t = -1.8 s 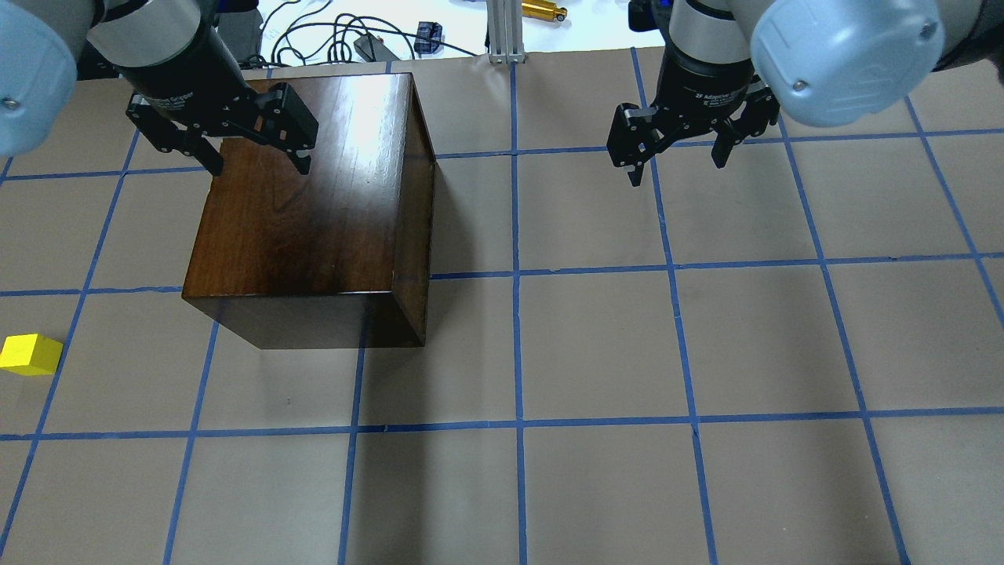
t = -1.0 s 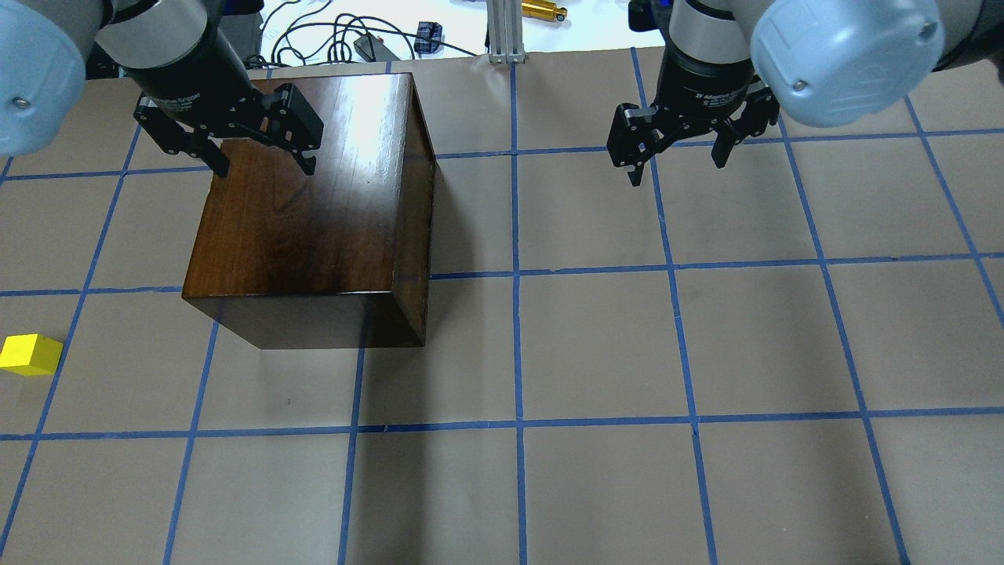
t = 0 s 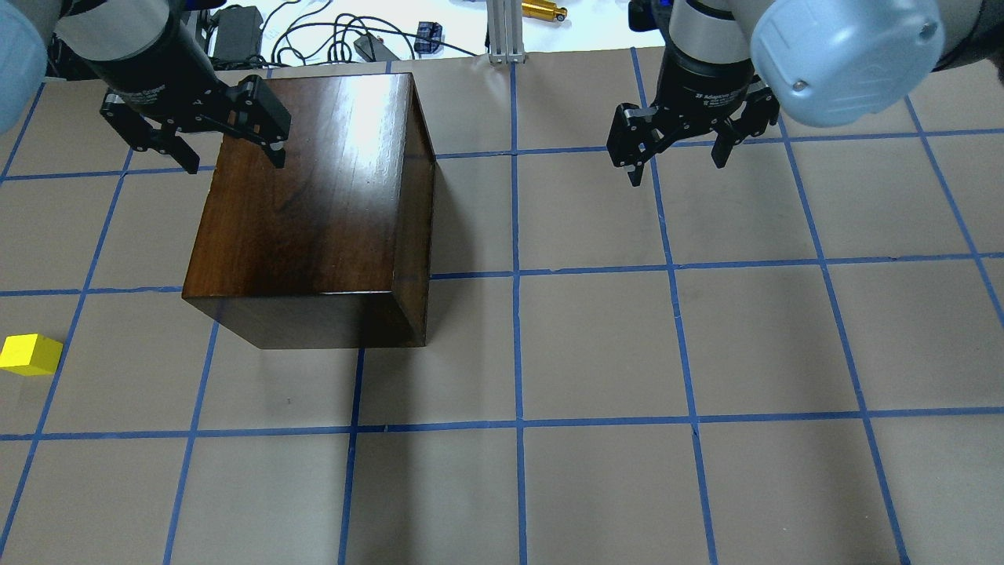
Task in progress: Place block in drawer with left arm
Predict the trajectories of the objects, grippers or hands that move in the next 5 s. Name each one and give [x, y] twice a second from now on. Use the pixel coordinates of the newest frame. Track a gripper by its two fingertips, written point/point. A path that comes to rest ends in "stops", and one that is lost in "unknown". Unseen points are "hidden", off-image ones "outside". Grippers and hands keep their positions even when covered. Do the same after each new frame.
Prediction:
left gripper: [193, 169]/[279, 165] [126, 191]/[209, 180] [59, 213]/[139, 196] [12, 230]/[87, 207] [63, 224]/[119, 195] [101, 222]/[147, 195] [138, 219]/[176, 196] [165, 220]/[195, 196] [180, 224]/[206, 197] [196, 227]/[216, 198] [177, 231]/[196, 203]

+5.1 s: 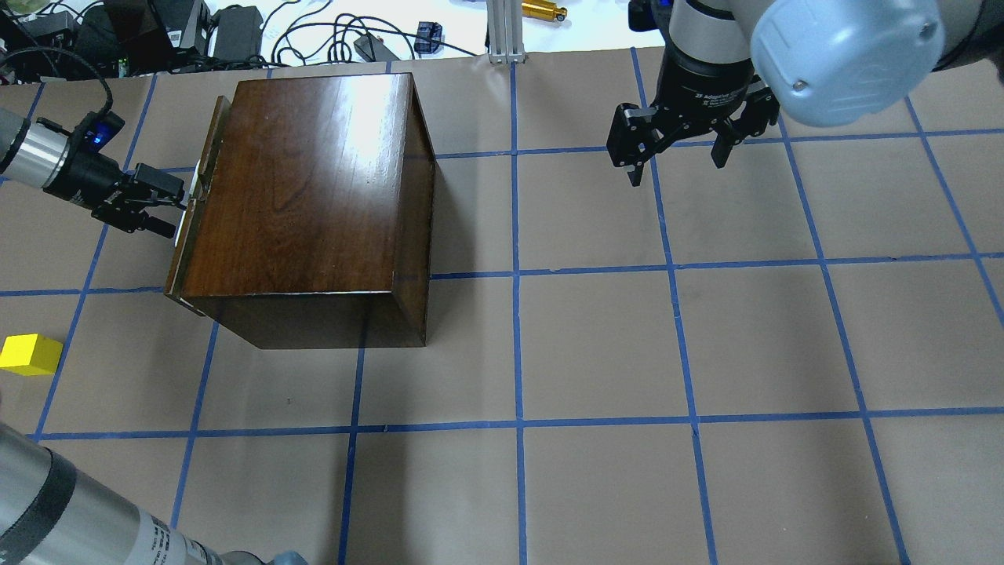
wooden drawer: [274, 210] [243, 210] [223, 210] [213, 212] [207, 212] stops
left gripper: [173, 232]/[191, 204] [139, 241]/[157, 211] [113, 250]/[128, 222] [97, 258]/[116, 231] [85, 257]/[109, 233] [61, 248]/[97, 230] [28, 238]/[74, 224] [21, 228]/[81, 216] [87, 216]/[160, 201] [177, 212]/[260, 196] [219, 194]/[304, 187]

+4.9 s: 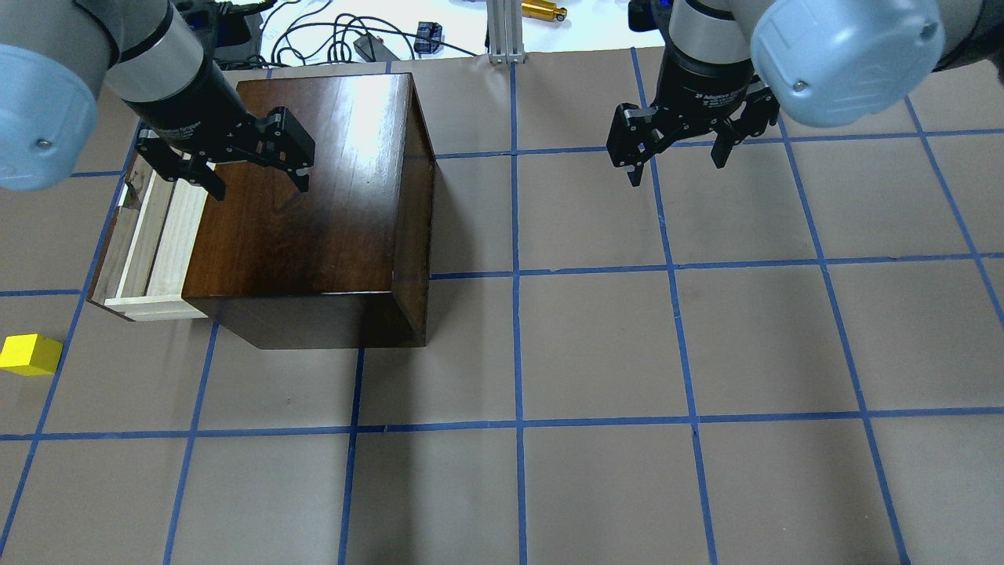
left gripper: [220, 196]/[304, 188] [217, 180]/[302, 174] [170, 190]/[254, 186] [116, 213]/[192, 205] [63, 274]/[100, 247] [11, 334]/[8, 289] [2, 371]/[0, 308] [0, 376]/[4, 317] [7, 381]/[24, 320] [16, 385]/[36, 325] [24, 387]/[43, 328]

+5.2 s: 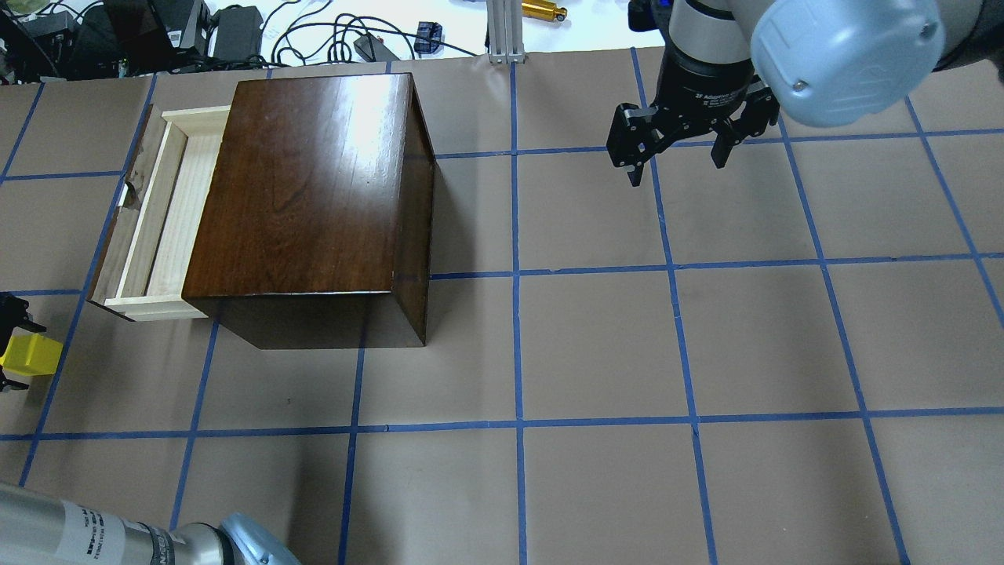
yellow block: [30, 355] [30, 356] [31, 358] [28, 356] [21, 350] [3, 308] [5, 226] [79, 196] [149, 172] [178, 197] [182, 203]
left gripper: [27, 388]/[45, 330] [30, 384]/[43, 333] [33, 378]/[38, 337] [29, 376]/[34, 335] [22, 372]/[27, 330] outside outside outside [142, 197]/[151, 150] [172, 219]/[180, 175] [176, 223]/[187, 175]

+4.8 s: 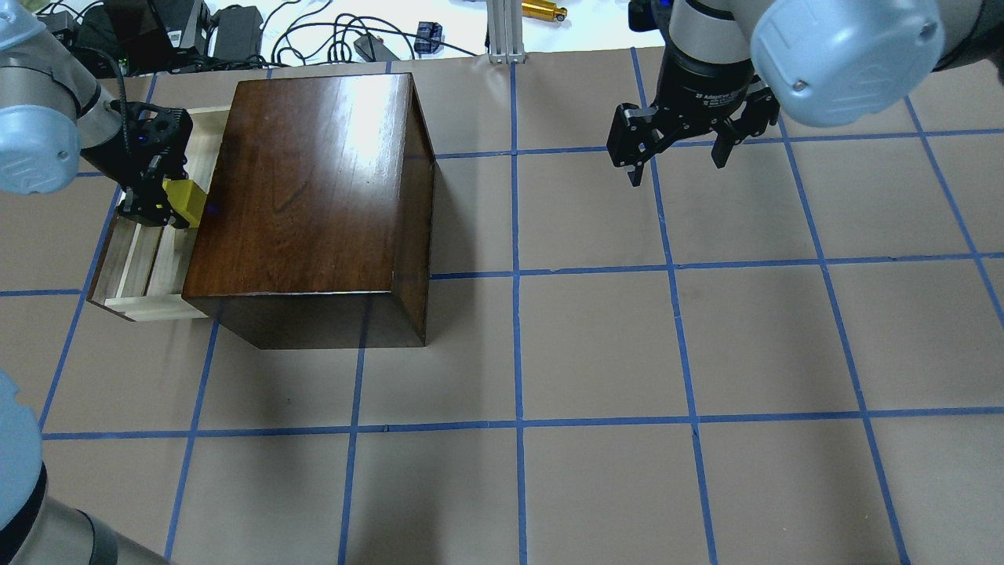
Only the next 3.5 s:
left gripper: [179, 224]/[187, 180] [171, 222]/[188, 168] [142, 231]/[148, 170] [160, 231]/[154, 189] [180, 205]/[233, 208] [214, 203]/[300, 204] [230, 206]/[321, 201] [229, 206]/[320, 201]

